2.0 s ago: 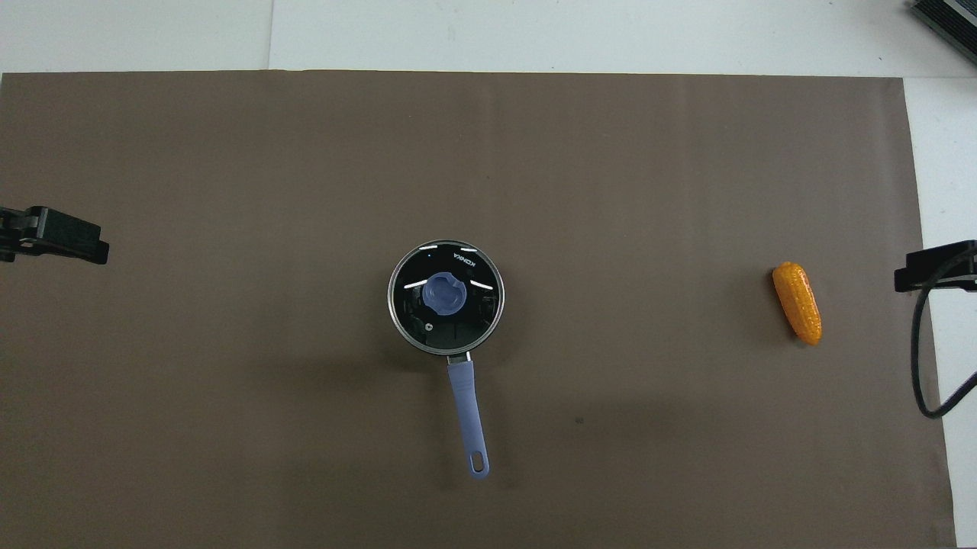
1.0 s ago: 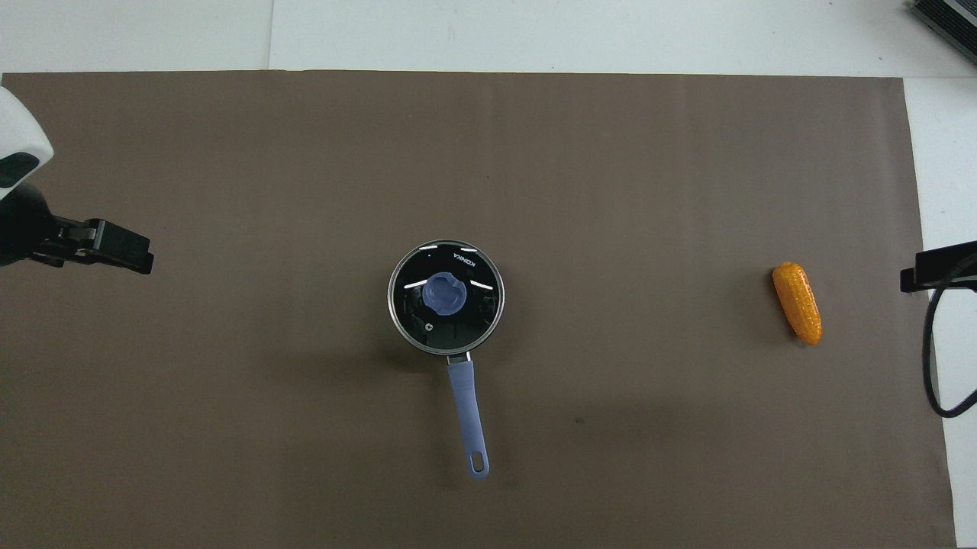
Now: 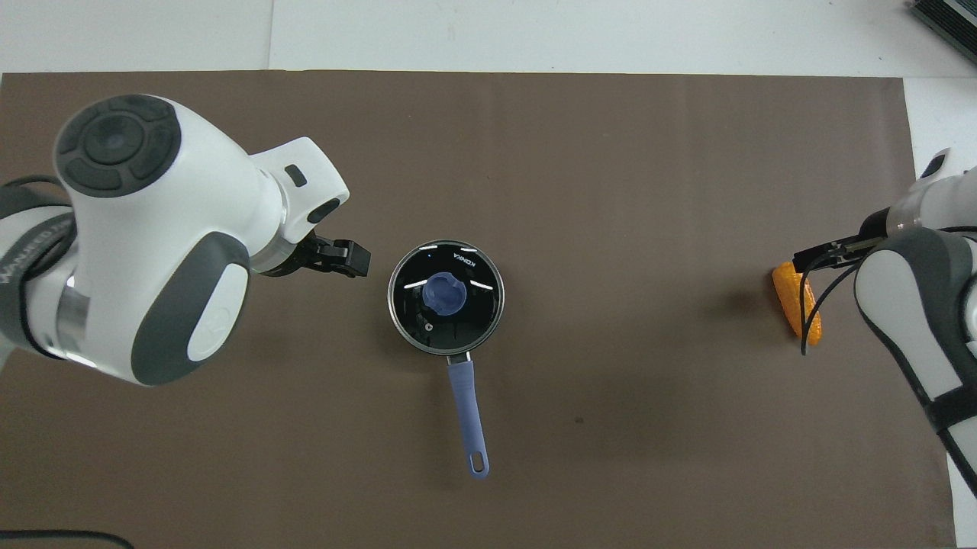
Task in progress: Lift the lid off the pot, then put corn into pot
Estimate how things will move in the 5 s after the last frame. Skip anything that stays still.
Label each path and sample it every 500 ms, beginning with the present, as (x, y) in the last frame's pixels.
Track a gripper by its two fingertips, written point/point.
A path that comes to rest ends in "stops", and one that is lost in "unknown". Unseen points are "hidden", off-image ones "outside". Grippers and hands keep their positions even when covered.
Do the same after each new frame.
glass lid with blue knob: (446, 297) (446, 297) (446, 297) (446, 297) (445, 297) (444, 295) (414, 274) (341, 243) (278, 227) (175, 263) (177, 278)
orange corn cob: (797, 302) (797, 302) (797, 302) (797, 300) (805, 289) (827, 267) (817, 272) (735, 278) hidden hidden hidden
robot's left gripper: (344, 266)/(274, 255) (436, 271)/(373, 269) (466, 279)/(405, 279) (475, 296)/(416, 296) (473, 296)/(416, 297) (463, 297)/(424, 298) (435, 268)/(393, 271) (335, 231)/(292, 236) (225, 225)/(182, 228) (176, 261)/(136, 265) (192, 274)/(143, 279)
robot's right gripper: (857, 254)/(799, 265) (826, 270)/(777, 287) (816, 284)/(769, 301) (797, 294)/(778, 302) (804, 275)/(786, 282) (820, 252)/(797, 256) (843, 262)/(817, 265) (720, 269)/(693, 271) (582, 264)/(557, 265) (487, 269)/(464, 270) (461, 280)/(438, 281)

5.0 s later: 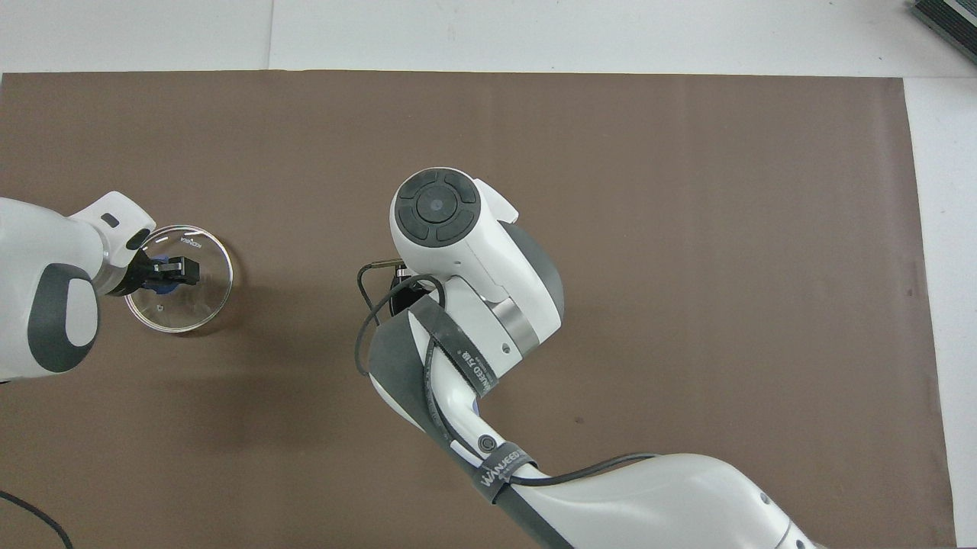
robot's left gripper: (193, 273)/(140, 279) (186, 246)/(127, 253) (167, 226)/(99, 234) (122, 234)/(46, 237) (97, 264)/(14, 265) (90, 263)/(4, 263) (82, 263)/outside stops
robot's right gripper: (461, 280)/(438, 281) (457, 289)/(435, 290) (471, 293)/(428, 296) (534, 256)/(472, 253) (683, 212)/(611, 202) (839, 224)/(754, 209) outside/(893, 238) (953, 272)/(863, 269) (952, 281)/(862, 274) (958, 281)/(869, 272) (968, 281)/(880, 271)

